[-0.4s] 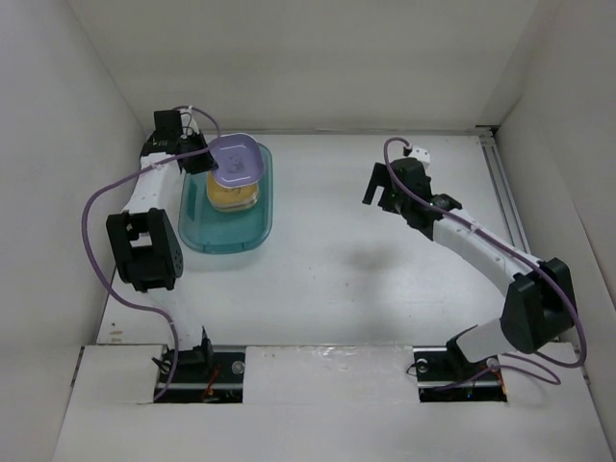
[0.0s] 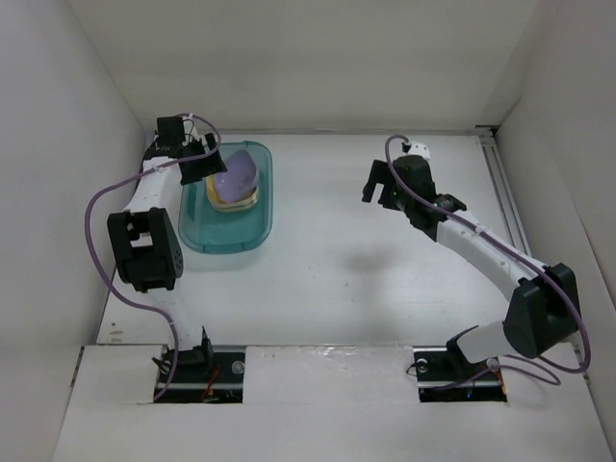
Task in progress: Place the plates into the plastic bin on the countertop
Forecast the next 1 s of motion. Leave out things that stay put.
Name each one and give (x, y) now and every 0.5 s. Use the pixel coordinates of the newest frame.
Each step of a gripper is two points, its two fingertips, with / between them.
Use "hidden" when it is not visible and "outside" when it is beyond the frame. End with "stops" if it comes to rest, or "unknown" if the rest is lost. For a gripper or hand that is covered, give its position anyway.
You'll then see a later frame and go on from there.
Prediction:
robot's left gripper: (203, 177)/(225, 169) (154, 151)/(190, 134) (157, 221)/(193, 204)
robot's right gripper: (366, 189)/(398, 195) (379, 184)/(414, 188) (457, 195)/(496, 200)

